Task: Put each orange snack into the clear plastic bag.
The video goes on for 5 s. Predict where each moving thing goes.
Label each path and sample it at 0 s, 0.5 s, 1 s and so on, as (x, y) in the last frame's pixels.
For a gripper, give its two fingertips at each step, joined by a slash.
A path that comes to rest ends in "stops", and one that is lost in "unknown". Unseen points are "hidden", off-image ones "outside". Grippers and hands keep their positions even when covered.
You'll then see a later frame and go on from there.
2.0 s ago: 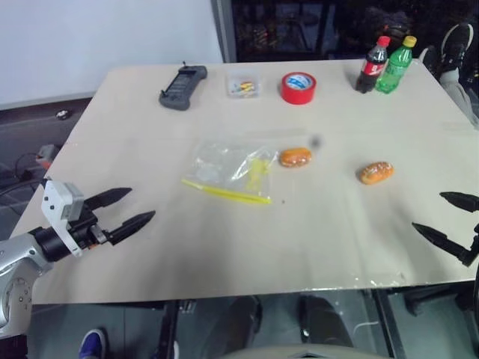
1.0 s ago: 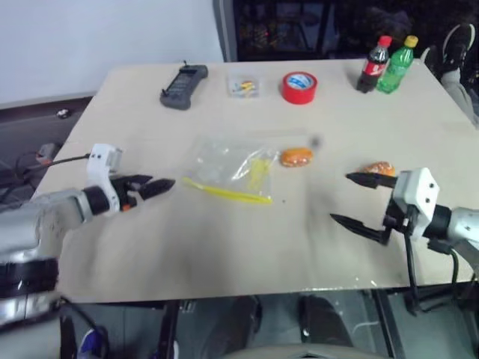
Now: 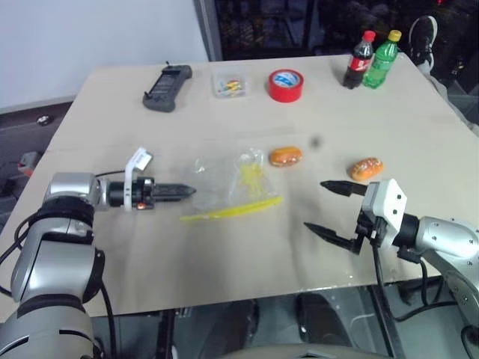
clear plastic bag with yellow zipper: (230, 185) (245, 190) (253, 193) (242, 188) (239, 184) (259, 179) (262, 179) (255, 176) (251, 168) (248, 159) (250, 153)
orange bread roll: (286, 156) (295, 158) (295, 160) (291, 159) (290, 159) (289, 157) (289, 157) (289, 158) (292, 158) (295, 159) (290, 157)
orange bread roll with white sprinkles: (366, 169) (375, 173) (375, 174) (370, 172) (369, 172) (370, 171) (370, 172) (370, 172) hidden hidden (370, 170)
left gripper: (194, 191)/(197, 191) (229, 203)/(231, 202) (238, 203)/(240, 202) (234, 192)/(236, 191) (234, 184)/(237, 183) (226, 188)/(230, 194) (242, 194)/(252, 218) (252, 190)/(261, 212) (242, 181)/(248, 194) (232, 172)/(234, 176) (232, 167)/(233, 170)
right gripper: (320, 183)/(303, 223) (323, 187)/(305, 226) (321, 183)/(302, 221) (289, 173)/(279, 211) (275, 177)/(283, 194) (295, 153)/(298, 157) (299, 150)/(301, 153) (292, 149)/(294, 154) (299, 148)/(296, 158) (306, 148)/(298, 163) (284, 156)/(281, 162)

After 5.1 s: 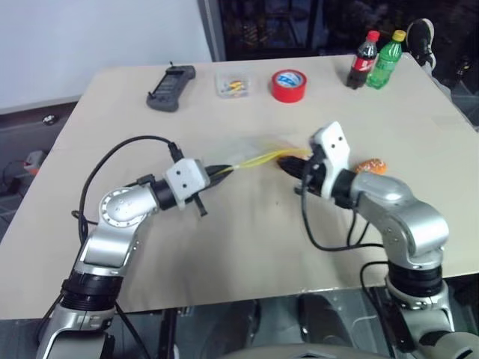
clear plastic bag with yellow zipper: (251, 152) (249, 147) (250, 153) (245, 157) (239, 160) (226, 154) (212, 147) (214, 147) (219, 147) (219, 150) (219, 153)
orange bread roll: (288, 156) hidden (287, 157) hidden (285, 156) (285, 157) (285, 157) (291, 158) (299, 159) stops
orange bread roll with white sprinkles: (370, 170) (370, 170) (369, 170) (367, 169) (364, 168) (364, 168) (364, 168) hidden hidden hidden (379, 174)
left gripper: (232, 166)/(234, 169) (234, 165)/(236, 168) (234, 167)/(235, 170) (235, 174)/(236, 178) (225, 180)/(227, 184) (208, 170)/(210, 173) (192, 159)/(194, 162) (194, 159)/(196, 162) (195, 157)/(198, 160) (197, 163)/(199, 165) (198, 169)/(201, 172)
right gripper: (278, 159)/(277, 162) (262, 156)/(261, 159) (261, 159)/(260, 164) (266, 162)/(265, 174) (255, 153)/(256, 185) (286, 142)/(275, 172) (316, 132)/(295, 160) (322, 129)/(297, 154) (324, 125)/(296, 147) (316, 131)/(296, 156) (306, 138)/(295, 166)

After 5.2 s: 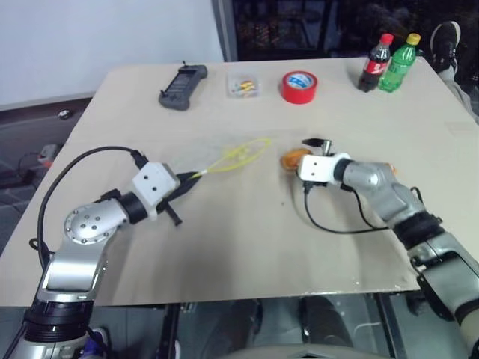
clear plastic bag with yellow zipper: (219, 155) (227, 156) (238, 158) (249, 159) (252, 159) (257, 156) (263, 156) (268, 155) (263, 158) (256, 159) (254, 160)
orange bread roll: (296, 159) (294, 160) (292, 162) (290, 164) (277, 161) (274, 159) (274, 159) (275, 159) (272, 160) (268, 161) (266, 162)
orange bread roll with white sprinkles: (379, 174) hidden hidden hidden (376, 173) (377, 174) hidden hidden (299, 170) (303, 166) (286, 169)
left gripper: (199, 172)/(201, 175) (212, 172)/(214, 175) (228, 176)/(230, 179) (244, 179)/(245, 182) (248, 179)/(249, 182) (246, 170)/(248, 173) (247, 164)/(249, 167) (248, 158)/(250, 160) (243, 162)/(246, 165) (237, 166)/(238, 169) (236, 170)/(238, 173)
right gripper: (302, 141)/(295, 171) (294, 152)/(292, 170) (293, 156)/(290, 170) (292, 160)/(289, 170) (281, 159)/(274, 169) (298, 159)/(282, 173) (336, 162)/(319, 170) (373, 165)/(355, 168) (336, 171)/(324, 176) (313, 168)/(299, 177) (298, 170)/(284, 181)

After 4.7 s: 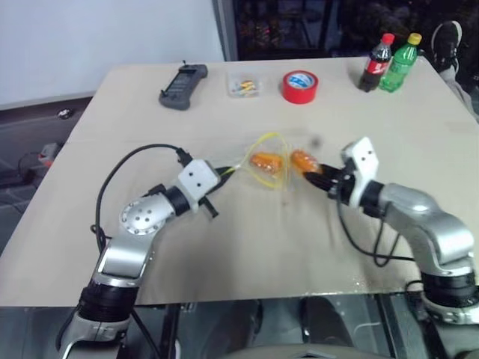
clear plastic bag with yellow zipper: (254, 159) (254, 161) (238, 171) (253, 168) (254, 167) (254, 159) (245, 135) (251, 140) (251, 138) (263, 147) (275, 160)
orange bread roll: (266, 162) (266, 162) (247, 173) (249, 168) (258, 167) (257, 162) (233, 130) (237, 142) (236, 144) (258, 151) (276, 157)
orange bread roll with white sprinkles: (306, 164) (272, 173) (242, 176) (259, 172) (252, 170) (246, 167) (243, 150) (253, 154) (254, 153) (276, 154) (295, 156)
left gripper: (234, 167)/(235, 170) (237, 172)/(239, 175) (237, 190)/(239, 193) (223, 163)/(225, 167) (224, 162)/(226, 165) (223, 149)/(225, 153) (237, 95)/(239, 99) (232, 108)/(235, 111) (231, 110)/(234, 114) (239, 139)/(240, 142) (248, 174)/(249, 177)
right gripper: (317, 165)/(302, 174) (286, 174)/(272, 185) (257, 171)/(246, 191) (294, 153)/(283, 181) (288, 156)/(289, 176) (300, 151)/(299, 160) (353, 111)/(355, 131) (297, 156)/(284, 175) (285, 146)/(283, 150) (301, 149)/(297, 160) (314, 165)/(308, 185)

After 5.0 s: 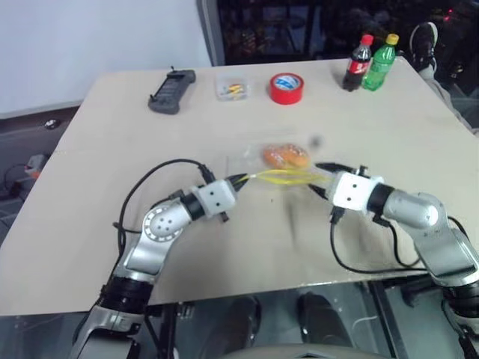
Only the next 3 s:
clear plastic bag with yellow zipper: (275, 160) (276, 159) (276, 158) (277, 158) (283, 156) (288, 137) (292, 157)
orange bread roll: (276, 157) (277, 157) (278, 157) (278, 157) (275, 157) (280, 147) (290, 157)
orange bread roll with white sprinkles: (295, 156) (296, 156) (296, 156) (297, 156) (295, 156) (302, 147) (311, 153)
left gripper: (248, 174)/(249, 177) (250, 171)/(251, 174) (252, 170)/(253, 173) (254, 169)/(255, 172) (246, 162)/(249, 165) (249, 114)/(251, 118) (258, 167)/(260, 176)
right gripper: (314, 165)/(308, 185) (288, 158)/(283, 175) (273, 163)/(271, 175) (257, 168)/(258, 174) (299, 161)/(300, 166) (337, 113)/(336, 118) (345, 160)/(344, 170)

